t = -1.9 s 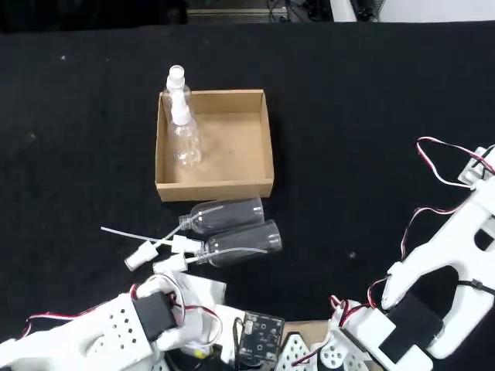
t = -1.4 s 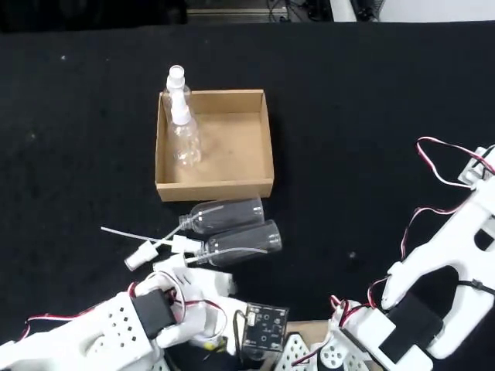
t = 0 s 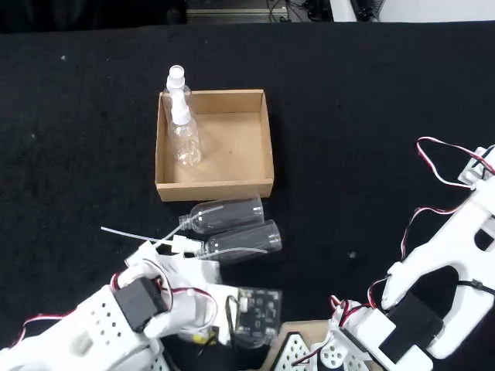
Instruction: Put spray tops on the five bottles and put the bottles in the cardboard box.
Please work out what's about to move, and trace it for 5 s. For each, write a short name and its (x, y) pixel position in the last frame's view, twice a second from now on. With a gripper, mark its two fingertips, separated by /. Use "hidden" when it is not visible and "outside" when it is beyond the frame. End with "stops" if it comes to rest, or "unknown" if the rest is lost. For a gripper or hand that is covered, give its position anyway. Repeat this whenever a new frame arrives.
clear plastic bottle: (228, 332) (228, 344) (224, 350) (219, 331) (209, 292) (213, 300) (220, 320) (220, 320) (202, 298) (183, 276) (140, 251)
left gripper: (209, 342)/(213, 314) (207, 352)/(216, 324) (204, 358)/(215, 331) (202, 343)/(207, 314) (191, 305)/(186, 276) (197, 313)/(192, 284) (207, 335)/(206, 304) (209, 336)/(207, 308) (195, 316)/(188, 288) (180, 295)/(168, 268) (143, 269)/(124, 247)
right gripper: outside outside outside outside (456, 147)/(463, 149) (449, 153)/(455, 155) (439, 161)/(445, 163) (439, 161)/(445, 163) (422, 157)/(428, 159) (405, 153)/(411, 155) (362, 153)/(368, 154)

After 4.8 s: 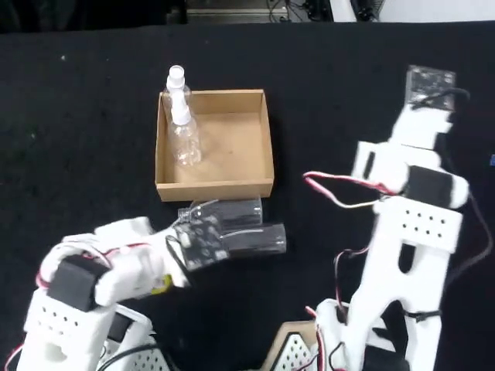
clear plastic bottle: (172, 263) (91, 233) (43, 247) (44, 248) (44, 248) (44, 249) (44, 249) (44, 249) (39, 243) (58, 228) (61, 227)
left gripper: (172, 283)/(156, 257) (99, 247)/(76, 232) (56, 251)/(29, 252) (57, 251)/(30, 253) (58, 252)/(30, 254) (59, 252)/(31, 255) (60, 248)/(32, 253) (60, 244)/(32, 250) (56, 238)/(28, 249) (67, 212)/(43, 227) (69, 210)/(45, 228)
right gripper: (394, 151)/(401, 152) (314, 158)/(320, 158) (304, 161)/(310, 160) (285, 164)/(291, 162) (266, 166)/(273, 165) (247, 169)/(254, 167) (247, 170)/(254, 168) (247, 171)/(254, 169) (247, 171)/(254, 169) (222, 164)/(227, 161) (200, 166)/(205, 163)

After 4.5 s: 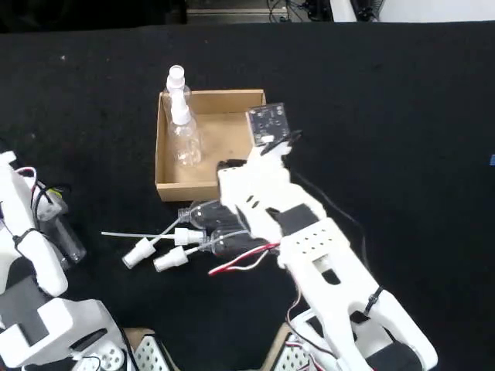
right gripper: (222, 164)/(227, 161) (200, 166)/(205, 163) (194, 152)/(201, 149) (195, 151)/(203, 148) (194, 151)/(200, 148) (192, 147)/(199, 144) (191, 147)/(198, 144) (187, 149)/(194, 146) (183, 150)/(190, 147) (184, 145)/(191, 142) (192, 148)/(199, 145)

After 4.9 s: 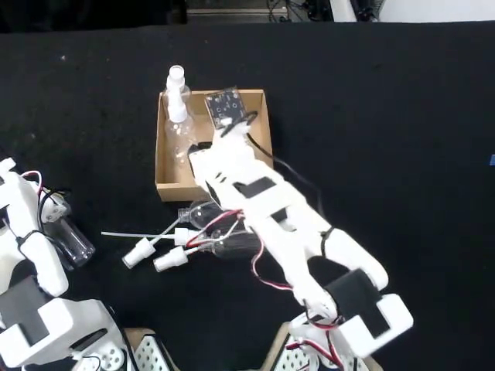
right gripper: (192, 146)/(199, 143) (190, 153)/(197, 150) (186, 151)/(193, 148) (185, 151)/(192, 148) (179, 151)/(186, 148) (176, 152)/(183, 149) (178, 151)/(185, 147) (182, 147)/(189, 144) (181, 148)/(188, 145) (178, 153)/(185, 150) (177, 150)/(184, 147)

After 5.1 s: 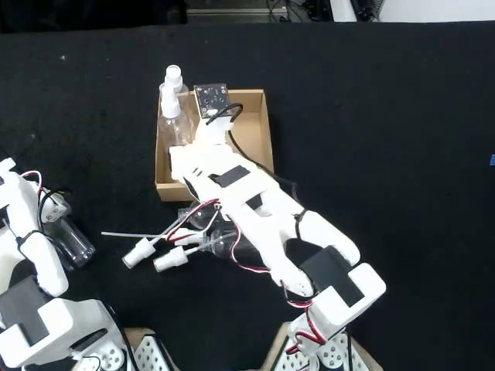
clear plastic bottle: (63, 230) (63, 230) (63, 230) hidden hidden (26, 298) (27, 298) (28, 298) (28, 300) (7, 318) hidden
left gripper: (70, 213)/(46, 230) (70, 213)/(46, 230) (70, 213)/(46, 230) (60, 246)/(34, 256) (49, 279)/(22, 282) (40, 298)/(12, 298) (44, 303)/(16, 301) (44, 306)/(16, 301) (42, 307)/(14, 299) outside outside
right gripper: (176, 150)/(183, 147) (176, 152)/(183, 149) (173, 146)/(180, 144) (162, 180)/(169, 175) (151, 213)/(158, 207) (147, 226)/(153, 220) (147, 226)/(153, 220) (148, 227)/(154, 220) (150, 230)/(157, 222) (146, 247)/(154, 230) (140, 259)/(148, 236)

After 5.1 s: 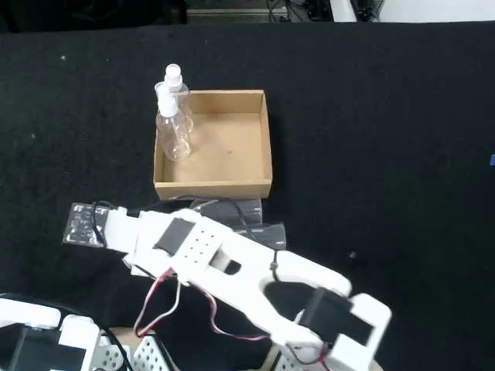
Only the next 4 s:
clear plastic bottle: hidden hidden hidden hidden hidden hidden (19, 224) (13, 234) hidden
clear plastic bottle: (222, 213) (222, 213) (225, 219) (228, 224) hidden (228, 224) (228, 224) (228, 224) hidden
clear plastic bottle: (244, 241) (244, 241) (246, 246) (247, 250) hidden (247, 250) stops
white spray top with tube: (154, 240) (154, 240) hidden hidden (101, 187) (132, 155) (145, 130) (110, 140) (94, 148)
white spray top with tube: (192, 250) (192, 250) (193, 263) (193, 273) stops
left gripper: outside outside outside outside outside outside (29, 207)/(4, 223) (21, 215)/(2, 230) outside
right gripper: (139, 260)/(147, 237) (137, 261)/(143, 240) (133, 252)/(138, 235) (124, 237)/(129, 224) (99, 208)/(107, 194) (125, 168)/(140, 151) (241, 118)/(256, 108) (275, 126)/(287, 121) (174, 161)/(184, 154)

